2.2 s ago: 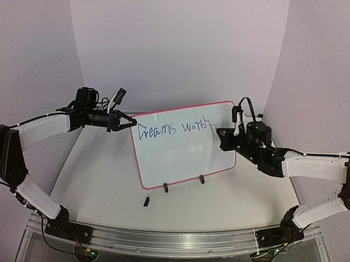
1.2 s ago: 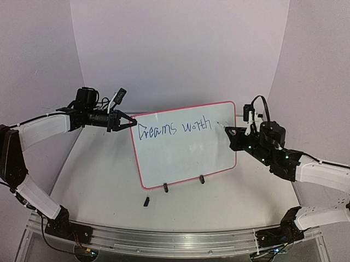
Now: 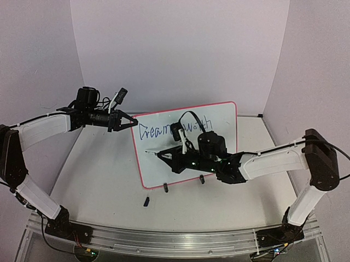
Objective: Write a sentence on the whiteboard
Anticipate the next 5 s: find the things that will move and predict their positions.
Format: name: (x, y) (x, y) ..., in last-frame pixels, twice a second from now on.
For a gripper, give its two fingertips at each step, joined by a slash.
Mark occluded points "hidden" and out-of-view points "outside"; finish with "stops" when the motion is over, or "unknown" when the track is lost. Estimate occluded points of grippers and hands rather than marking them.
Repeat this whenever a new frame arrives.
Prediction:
white marker pen: (158, 154) (157, 153) (156, 154) (157, 164) (154, 164) (155, 163) (158, 160) (160, 158) (160, 160) (161, 159) (163, 161)
right gripper: (157, 156)/(158, 153) (155, 153)/(156, 151) (154, 155)/(155, 153) (156, 165)/(157, 163) (152, 165)/(153, 162) (154, 164)/(154, 162) (157, 161)/(158, 159) (159, 159)/(160, 157) (158, 161)/(159, 159) (159, 160)/(160, 158) (161, 162)/(162, 159)

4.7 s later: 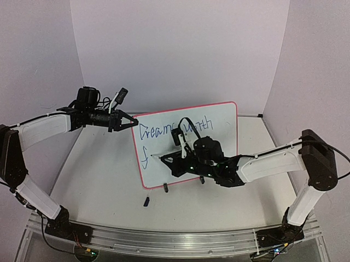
white marker pen: (162, 158) (163, 163) (163, 161) (161, 155) (163, 157) (168, 157) (167, 156) (167, 159) (168, 159) (170, 165) (167, 168)
right gripper: (160, 159)/(161, 157) (162, 164)/(163, 162) (161, 162)/(162, 159) (160, 156)/(161, 154) (162, 158)/(163, 156) (166, 158)/(167, 156) (166, 157)/(167, 155) (165, 160)/(167, 157) (166, 160)/(167, 158) (169, 166)/(170, 164) (165, 169)/(166, 167)

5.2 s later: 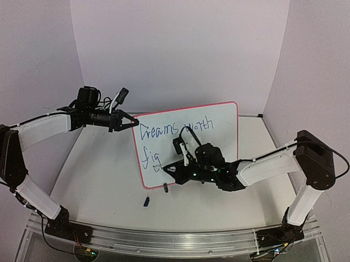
white marker pen: (165, 168) (168, 160) (172, 152) (173, 161) (174, 160) (176, 157) (178, 160) (178, 159) (178, 157) (179, 155) (182, 153)
right gripper: (163, 169)/(164, 167) (167, 161)/(167, 158) (170, 153)/(171, 150) (172, 162)/(173, 160) (172, 161)/(174, 158) (174, 158)/(175, 156) (177, 162)/(177, 159) (177, 161)/(178, 158) (177, 158)/(178, 156) (177, 156)/(178, 154) (181, 154)/(182, 152)

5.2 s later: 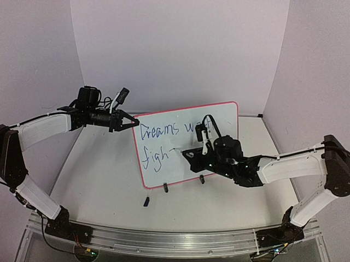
white marker pen: (184, 152) (183, 151) (182, 152) (184, 158) (187, 153) (187, 153) (187, 155) (188, 152) (187, 150) (189, 150) (191, 152)
right gripper: (182, 153)/(183, 151) (181, 152)/(182, 150) (180, 153)/(181, 150) (183, 158)/(184, 156) (185, 154)/(186, 152) (185, 154)/(186, 152) (186, 156)/(187, 154) (186, 154)/(187, 151) (185, 151)/(187, 148) (187, 151)/(188, 149) (189, 153)/(190, 151)

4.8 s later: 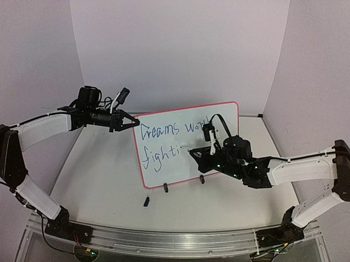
white marker pen: (191, 151) (191, 152) (191, 153) (191, 154) (191, 152) (192, 148) (195, 149) (199, 150) stops
right gripper: (189, 152)/(190, 150) (190, 154)/(191, 151) (190, 155)/(191, 152) (189, 155)/(190, 153) (189, 153)/(191, 151) (191, 149)/(192, 147) (194, 150)/(195, 148) (197, 151)/(199, 149) stops

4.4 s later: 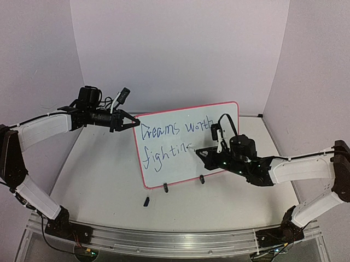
white marker pen: (197, 151) (198, 151) (199, 151) (200, 153) (199, 160) (202, 157) (212, 143) (215, 142) (214, 142) (214, 145) (214, 149)
right gripper: (195, 152)/(196, 150) (196, 152)/(198, 150) (198, 152)/(199, 150) (198, 154)/(199, 152) (197, 161)/(198, 159) (200, 158)/(201, 155) (211, 144)/(212, 141) (213, 143)/(214, 141) (212, 143)/(213, 140) (212, 146)/(213, 144) (212, 149)/(213, 147)

